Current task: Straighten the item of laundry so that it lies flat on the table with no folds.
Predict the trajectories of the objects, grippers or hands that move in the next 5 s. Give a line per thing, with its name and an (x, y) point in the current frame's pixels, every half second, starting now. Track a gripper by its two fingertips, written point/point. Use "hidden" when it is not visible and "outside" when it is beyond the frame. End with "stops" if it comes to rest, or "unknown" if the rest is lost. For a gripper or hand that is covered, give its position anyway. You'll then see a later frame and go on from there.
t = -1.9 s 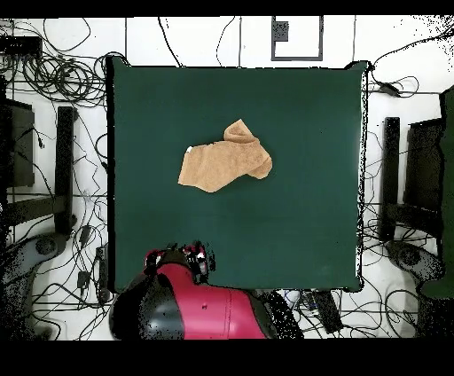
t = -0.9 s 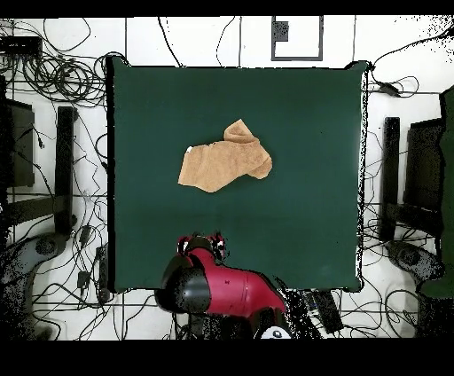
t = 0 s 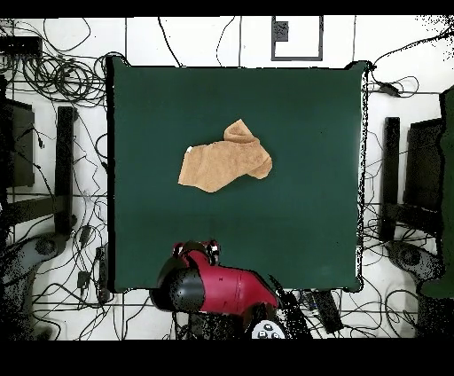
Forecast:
gripper: (197, 239)/(211, 239) (202, 241)/(216, 240) (206, 228)/(220, 228) (207, 222)/(221, 222) (208, 210)/(222, 210) (205, 198)/(219, 197) (200, 190)/(213, 190) (199, 196)/(214, 195) (195, 205)/(210, 204) (196, 199)/(210, 197) (198, 183)/(212, 181)

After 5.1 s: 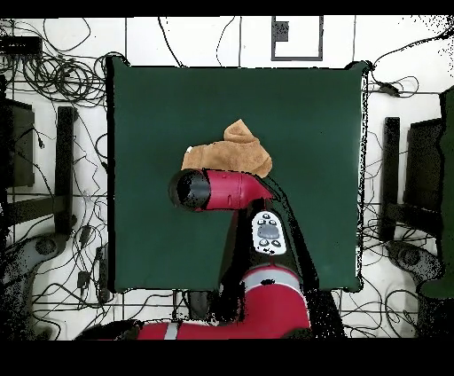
gripper: (199, 182)/(212, 180) (205, 170)/(218, 168) (207, 169)/(220, 168) (206, 168)/(219, 167) (200, 161)/(214, 159) (202, 155)/(216, 154) (218, 149)/(233, 149) (219, 144)/(234, 145) (204, 150)/(218, 150) (189, 159)/(203, 159) (192, 166)/(207, 165)

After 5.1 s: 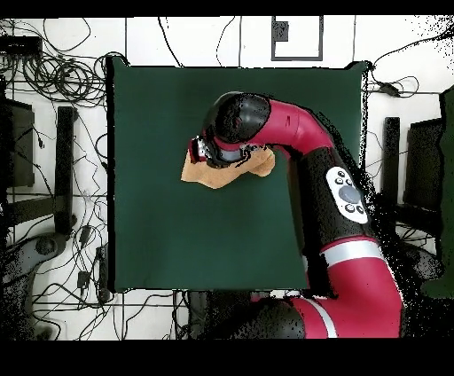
gripper: (198, 160)/(213, 160) (213, 146)/(228, 146) (222, 144)/(236, 144) (219, 143)/(232, 143) (217, 145)/(230, 145) (221, 142)/(235, 142) (224, 139)/(238, 139) (226, 135)/(240, 135) (228, 129)/(242, 129) (220, 133)/(233, 134) (218, 139)/(231, 140)

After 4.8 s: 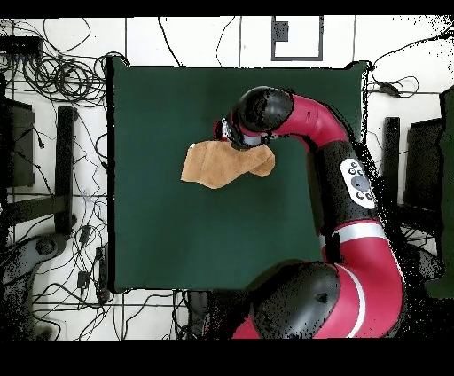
gripper: (219, 138)/(232, 138) (217, 140)/(230, 141) (218, 139)/(230, 140) (222, 134)/(222, 134) (222, 133)/(222, 133) (218, 132)/(218, 132) (210, 135)/(221, 133) (210, 135)/(223, 133) (212, 136)/(224, 134) (219, 138)/(232, 136) (230, 129)/(243, 128)

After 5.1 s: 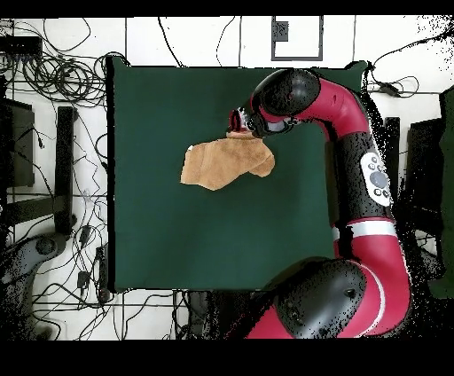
gripper: (231, 129)/(244, 127) (234, 126)/(247, 124) (232, 129)/(245, 128) (219, 131)/(232, 128) (211, 140)/(221, 135) (212, 143)/(223, 138) (220, 140)/(231, 135) (223, 138)/(234, 133) (224, 138)/(234, 134) (232, 131)/(243, 127) (240, 131)/(250, 125)

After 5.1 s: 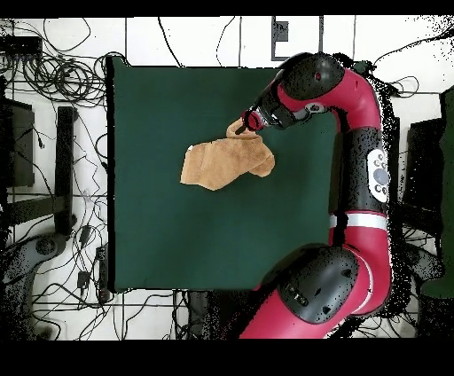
gripper: (240, 131)/(250, 126) (243, 134)/(253, 129) (246, 134)/(255, 129) (240, 136)/(249, 131) (232, 140)/(241, 135) (221, 147)/(229, 142) (214, 153)/(223, 147) (222, 146)/(231, 140) (224, 143)/(232, 138) stops

